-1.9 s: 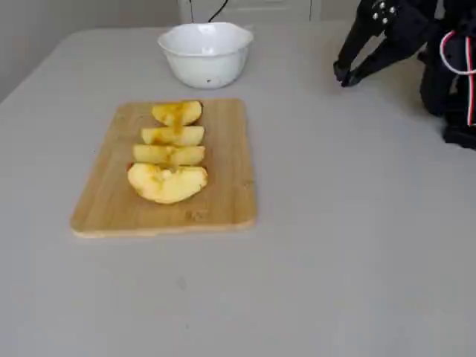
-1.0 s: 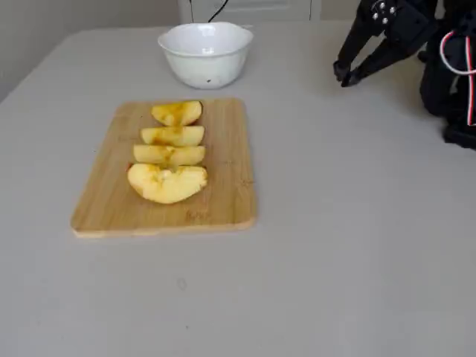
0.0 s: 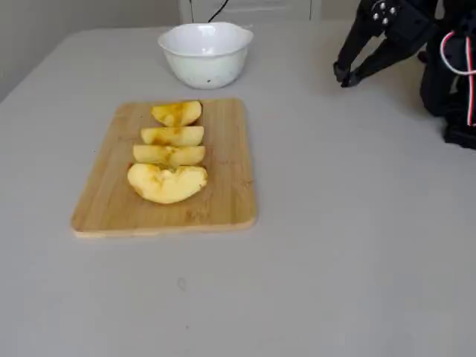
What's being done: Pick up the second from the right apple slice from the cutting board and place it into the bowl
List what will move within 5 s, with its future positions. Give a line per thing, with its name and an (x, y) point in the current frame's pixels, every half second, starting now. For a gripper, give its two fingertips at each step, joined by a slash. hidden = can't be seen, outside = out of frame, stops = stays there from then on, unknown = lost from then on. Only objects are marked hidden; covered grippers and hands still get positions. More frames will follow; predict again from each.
black robot gripper: (344, 86)/(339, 80) (329, 64)/(324, 58) (315, 42)/(308, 36) (214, 85)/(237, 69) (164, 118)/(198, 96) (157, 135)/(188, 113) (162, 140)/(190, 119) (167, 145)/(192, 125) (167, 147)/(185, 129) (164, 146)/(181, 129) outside

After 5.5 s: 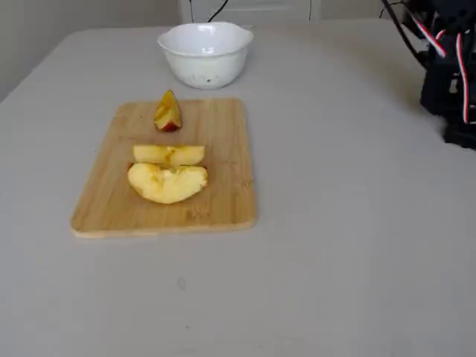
black robot gripper: outside outside outside outside outside (321, 73)/(318, 65) (326, 89)/(323, 83) (329, 99)/(326, 93) stops

